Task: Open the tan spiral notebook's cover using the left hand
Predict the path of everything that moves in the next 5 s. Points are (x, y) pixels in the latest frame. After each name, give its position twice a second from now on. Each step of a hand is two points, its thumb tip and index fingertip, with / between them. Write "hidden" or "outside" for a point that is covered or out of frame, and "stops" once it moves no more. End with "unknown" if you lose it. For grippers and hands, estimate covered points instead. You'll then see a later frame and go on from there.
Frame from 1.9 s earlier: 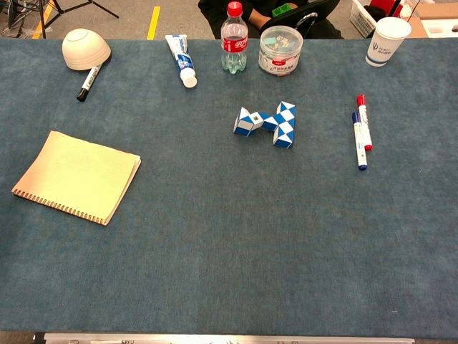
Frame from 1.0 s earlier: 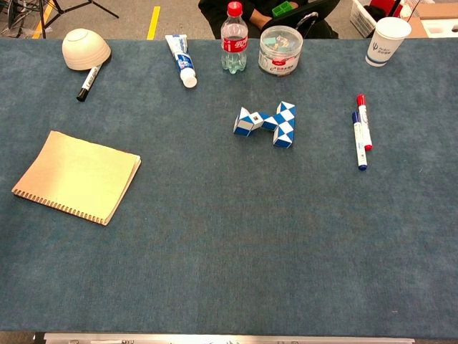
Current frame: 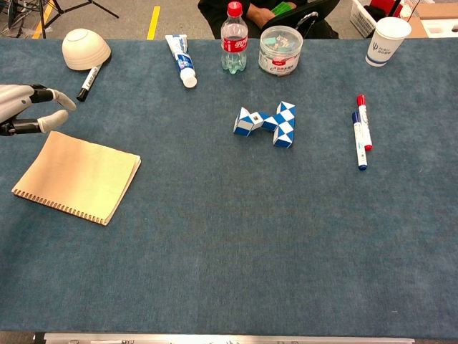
tan spiral notebook: (77, 177) (77, 177) (77, 177) (73, 183) (68, 191) (67, 195) (67, 196) (67, 196) (67, 196) (68, 193) (61, 182)
left robot hand: (67, 113)/(74, 108) (67, 128)/(70, 124) (70, 135)/(71, 132) (58, 147)/(59, 144) (40, 160)/(44, 156) (53, 175)/(65, 144) (85, 208)/(110, 162) (99, 224)/(126, 177) (101, 227)/(126, 180) (103, 223)/(125, 177) (105, 197)/(126, 152)

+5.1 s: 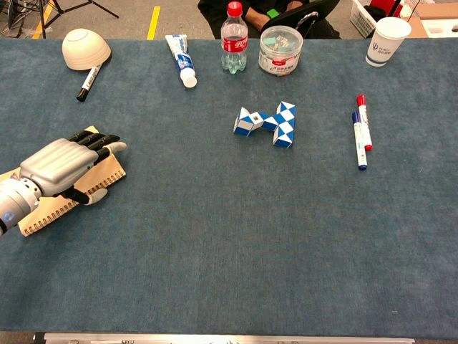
tan spiral notebook: (59, 180) (58, 178) (57, 177) (57, 177) (66, 181) (94, 186) (124, 186) stops
left robot hand: (106, 191)/(126, 146) (72, 157)/(80, 124) (24, 150)/(24, 135) (12, 168)/(10, 159) (18, 188)/(16, 181) (44, 206)/(44, 200) (82, 213)/(81, 209) (54, 189)/(77, 153) (43, 184)/(87, 142) (62, 193)/(106, 153) (79, 199)/(124, 161)

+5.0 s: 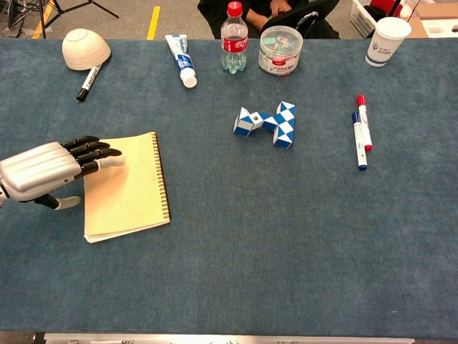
tan spiral notebook: (125, 186) (125, 186) (125, 186) (135, 183) (145, 179) (143, 178) (92, 175) (54, 180) (75, 191) (84, 195) (84, 195)
left robot hand: (79, 199)/(124, 161) (82, 201)/(125, 163) (81, 204)/(124, 166) (97, 199)/(138, 161) (111, 189)/(142, 169) (110, 176)/(131, 175) (68, 159)/(85, 165) (57, 155)/(76, 158) (109, 179)/(150, 161) (116, 169)/(159, 135) outside

